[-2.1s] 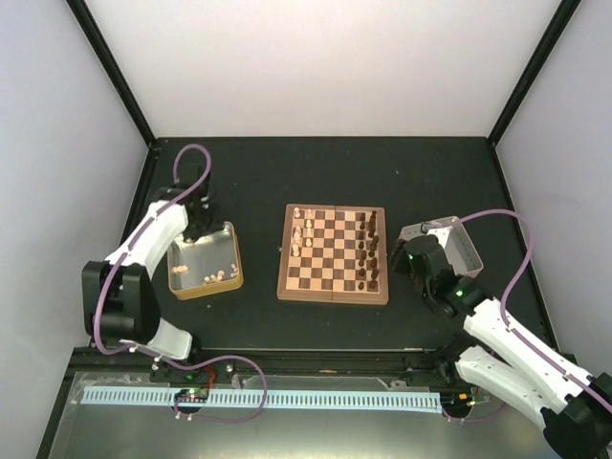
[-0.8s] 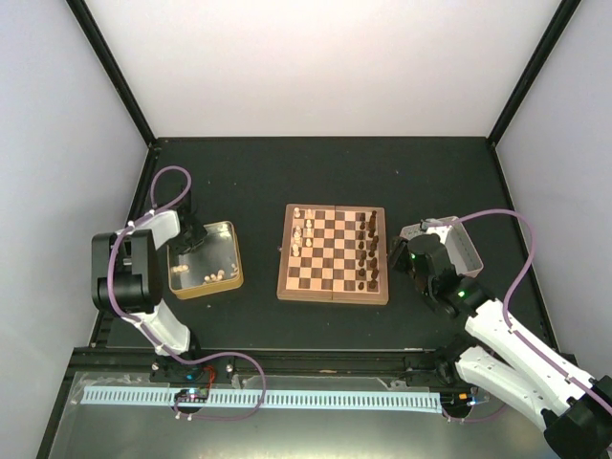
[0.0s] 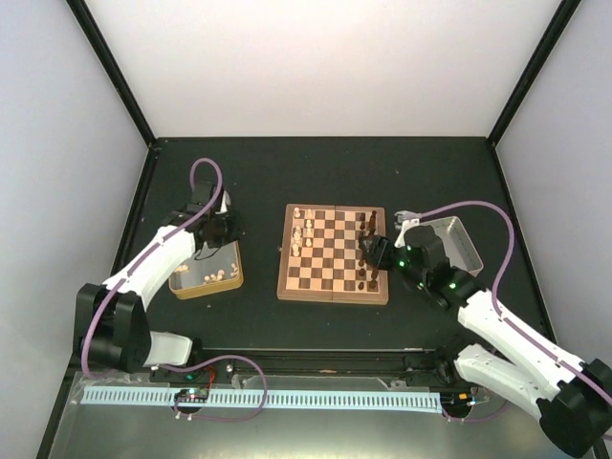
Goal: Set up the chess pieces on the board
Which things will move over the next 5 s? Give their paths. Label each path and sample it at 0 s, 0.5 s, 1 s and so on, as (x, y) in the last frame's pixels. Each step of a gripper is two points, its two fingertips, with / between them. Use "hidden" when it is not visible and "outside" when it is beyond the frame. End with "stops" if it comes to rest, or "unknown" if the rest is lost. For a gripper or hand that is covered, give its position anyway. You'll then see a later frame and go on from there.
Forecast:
white chess pawn: hidden (301, 239) (310, 235) (319, 231) (328, 227) (329, 228) (330, 228) (330, 229) hidden hidden hidden
robot's left gripper: (239, 231)/(242, 230) (298, 243)/(300, 243) (321, 253)/(323, 254) (319, 242)/(328, 246) (324, 228)/(330, 231) (324, 228)/(328, 230) (325, 229)/(330, 232) (328, 230)/(329, 231) (305, 259)/(307, 260) (287, 278)/(289, 279) (299, 271)/(302, 272)
robot's right gripper: (360, 239)/(380, 242) (320, 235)/(336, 238) (315, 241)/(320, 243) (320, 230)/(321, 232) (324, 216)/(324, 219) (325, 219)/(326, 223) (327, 221)/(327, 224) (326, 220)/(326, 223) (345, 221)/(357, 232) (369, 224)/(386, 233) (374, 226)/(391, 235)

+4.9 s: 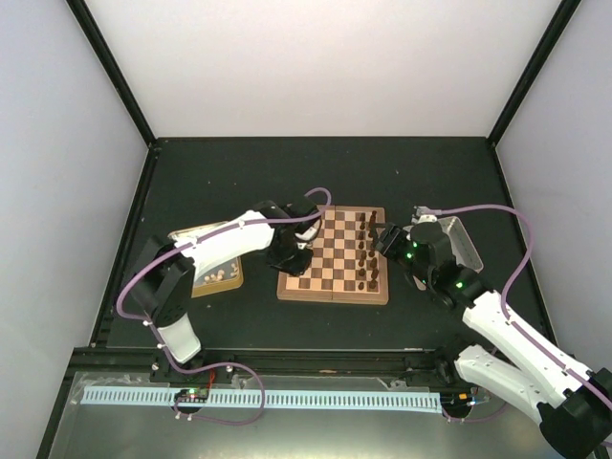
yellow metal tin: (205, 261) (205, 261) (205, 261) (205, 261) (205, 261) (205, 261) (205, 261) (205, 261) (209, 262) (221, 265) (225, 264)
white chess knight: hidden hidden hidden (180, 269) (180, 269) (180, 269) hidden hidden hidden (196, 274) hidden
robot's left gripper: (296, 273)/(299, 274) (308, 256)/(311, 258) (306, 256)/(308, 257) (304, 253)/(308, 256) (303, 254)/(309, 257) (305, 253)/(308, 255) (303, 251)/(311, 255) (270, 226)/(289, 230) (213, 275)/(235, 269) (241, 279)/(257, 272) (215, 266)/(234, 258)
robot's right gripper: (373, 226)/(391, 235) (381, 225)/(399, 234) (387, 227)/(405, 237) (388, 227)/(406, 237) (388, 227)/(406, 237) (389, 229)/(407, 239) (390, 230)/(407, 240) (392, 231)/(410, 241) (384, 237)/(402, 247) (377, 239)/(397, 248) (372, 238)/(393, 246)

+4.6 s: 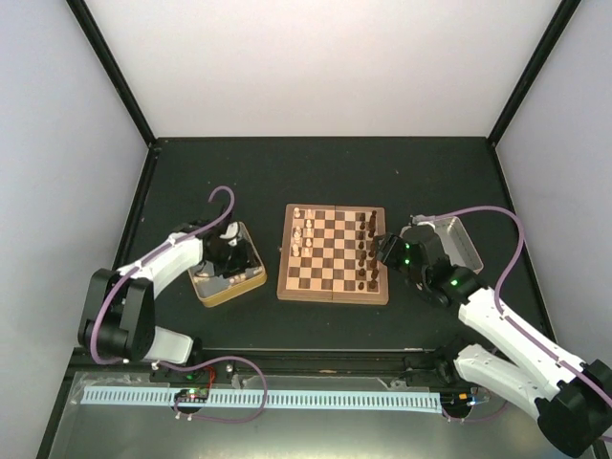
white chess knight: (202, 274) hidden hidden hidden hidden hidden (208, 263) hidden hidden hidden hidden
robot's left gripper: (245, 271)/(259, 264) (206, 270)/(224, 262) (199, 279)/(215, 269) (210, 269)/(221, 263) (212, 264)/(228, 256) (200, 261)/(220, 250) (198, 259)/(220, 248) (193, 259)/(213, 250) (203, 263)/(215, 257) (207, 261)/(222, 254) (197, 257)/(210, 249)
robot's right gripper: (376, 239)/(396, 247) (369, 234)/(390, 241) (366, 229)/(387, 235) stops

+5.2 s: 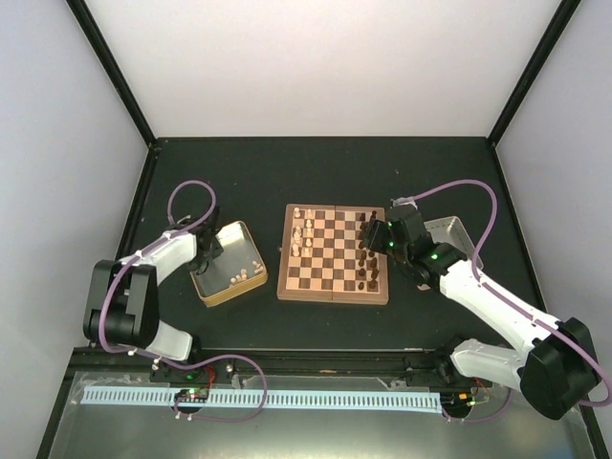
robot's left gripper: (195, 260)/(205, 253) (195, 262)/(205, 255) (197, 258)/(202, 255) (219, 264)/(224, 261) (284, 236)/(287, 237) (305, 246)/(305, 249) (308, 250)/(308, 253) (303, 243)/(308, 253) (237, 220)/(264, 224) (220, 224)/(253, 226) (209, 228)/(242, 225)
robot's right gripper: (364, 227)/(385, 233) (364, 227)/(385, 233) (364, 227)/(385, 233) (353, 230)/(374, 235) (317, 240)/(330, 239) (314, 233)/(321, 230) (309, 243)/(311, 241) (310, 234)/(311, 234) (317, 209)/(319, 208) (296, 206)/(298, 205) (289, 208)/(291, 207)

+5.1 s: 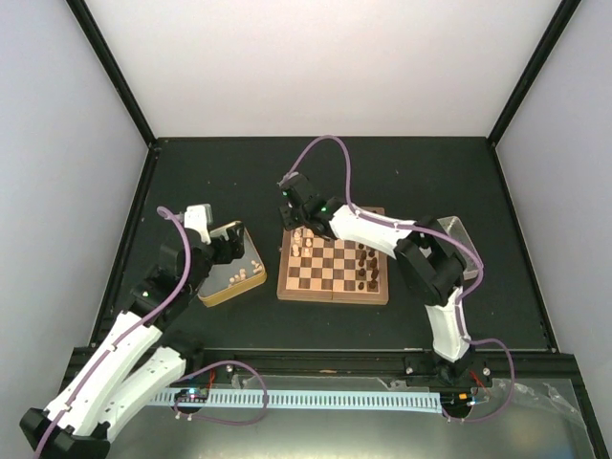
robot's right gripper: (289, 209)/(291, 209) (294, 213)/(296, 213) (297, 217)/(299, 216) (295, 219)/(302, 217) (295, 215)/(305, 213) (295, 222)/(306, 221) (294, 225)/(304, 224) (297, 229)/(304, 229) (296, 228)/(302, 227) (293, 228)/(301, 227) (296, 218)/(310, 218)

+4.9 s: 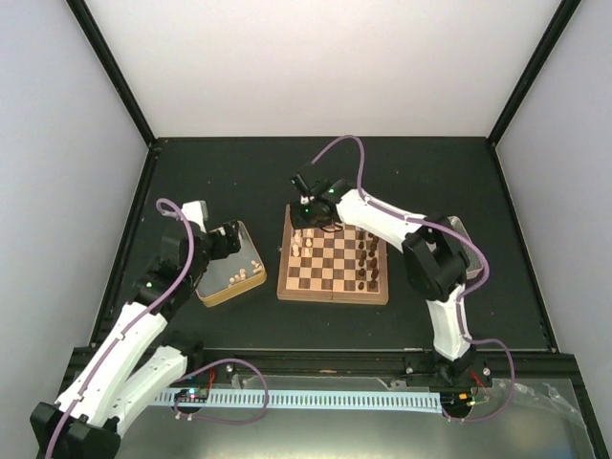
white chess pawn: (254, 263) (254, 263) hidden hidden hidden (241, 261) (244, 262) (246, 265) hidden hidden hidden
robot's left gripper: (202, 229)/(236, 223) (217, 259)/(247, 250) (244, 274)/(268, 271) (242, 281)/(258, 281) (247, 271)/(253, 271) (255, 247)/(256, 247) (241, 244)/(254, 242) (242, 258)/(249, 257) (242, 262)/(249, 260) (243, 263)/(247, 263) (249, 253)/(253, 252)
robot's right gripper: (293, 221)/(306, 220) (326, 230)/(342, 229) (339, 247)/(356, 245) stops

